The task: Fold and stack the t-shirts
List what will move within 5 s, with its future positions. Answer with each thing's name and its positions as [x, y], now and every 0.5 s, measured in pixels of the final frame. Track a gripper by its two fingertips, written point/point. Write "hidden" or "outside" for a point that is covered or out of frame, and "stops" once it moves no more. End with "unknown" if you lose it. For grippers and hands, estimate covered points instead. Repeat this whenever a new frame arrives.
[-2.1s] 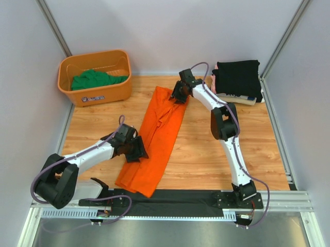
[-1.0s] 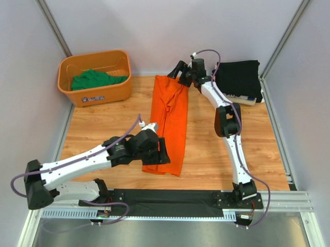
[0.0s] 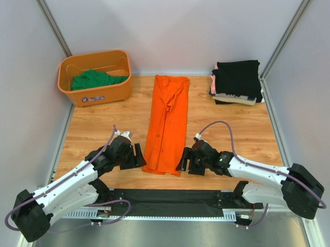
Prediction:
orange t-shirt: [167, 125] [167, 125] [167, 125] [169, 130] [170, 118] [171, 115] stops
robot's left gripper: [134, 165]/[146, 163] [137, 170]/[147, 167] [144, 168]/[146, 167] [149, 174]/[149, 174] [150, 148]/[150, 148] [152, 124]/[152, 124] [155, 116]/[155, 116] [153, 104]/[156, 103] [145, 121]/[149, 120] [138, 140]/[142, 139] [140, 139]/[145, 138]
robot's right gripper: [177, 169]/[188, 172] [175, 171]/[179, 172] [177, 172]/[177, 172] [186, 177]/[186, 177] [192, 153]/[192, 153] [192, 124]/[192, 124] [190, 116]/[190, 116] [184, 94]/[190, 97] [186, 120]/[192, 122] [171, 118]/[176, 119] [175, 100]/[182, 101]

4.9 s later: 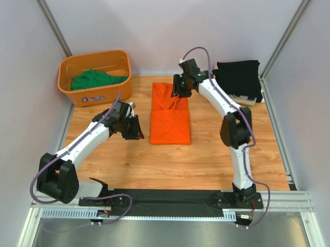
orange t-shirt: [170, 114] [170, 114] [170, 114] [170, 114] [170, 117] [167, 140] [168, 144] [168, 142] [169, 139] [167, 133] [167, 133]
robot's left gripper: [140, 138]/[144, 137] [145, 143]/[154, 141] [149, 144]/[154, 142] [151, 143]/[154, 142] [153, 143]/[153, 143] [154, 165]/[154, 165] [148, 162]/[148, 162] [145, 145]/[145, 145] [145, 132]/[145, 132] [145, 122]/[145, 122] [137, 118]/[145, 116]
robot's right gripper: [173, 97]/[179, 97] [182, 136]/[193, 137] [183, 140]/[190, 141] [183, 142]/[189, 143] [187, 145]/[187, 145] [191, 158]/[191, 158] [197, 159]/[197, 159] [194, 140]/[194, 140] [190, 127]/[190, 127] [184, 114]/[184, 115] [185, 119]/[197, 121]

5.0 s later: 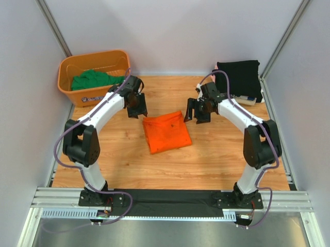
orange t-shirt: [167, 133] [159, 136] [159, 135] [159, 135] [158, 137] [180, 120] [209, 98] [224, 81] [235, 72] [237, 73] [239, 72]
robot's left gripper: [139, 118]/[147, 116] [150, 135]/[157, 135] [137, 133]/[144, 133] [123, 143]/[131, 144] [119, 145]/[127, 146] [116, 144]/[124, 145] [116, 142]/[122, 144] [118, 142]/[124, 143] stops
robot's right gripper: [185, 121]/[196, 123] [168, 149]/[178, 149] [177, 135]/[192, 136] [177, 127]/[190, 132] [173, 129]/[174, 130] [184, 116]/[184, 116] [216, 91]/[216, 91] [237, 64]/[237, 64] [245, 59]/[245, 59] [250, 61]/[250, 61] [252, 68]/[252, 68]

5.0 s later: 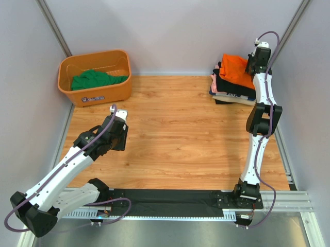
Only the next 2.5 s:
robot's left gripper: [118, 142]/[124, 143] [117, 141]/[123, 142] [116, 141]/[122, 142] [110, 137]/[117, 138] [106, 133]/[119, 134] [106, 127]/[115, 127]
robot's right gripper: [252, 68]/[252, 68] [251, 64]/[267, 68] [259, 44]/[277, 52] [203, 104]/[218, 107] [205, 129]/[219, 131] [204, 131]/[217, 133]

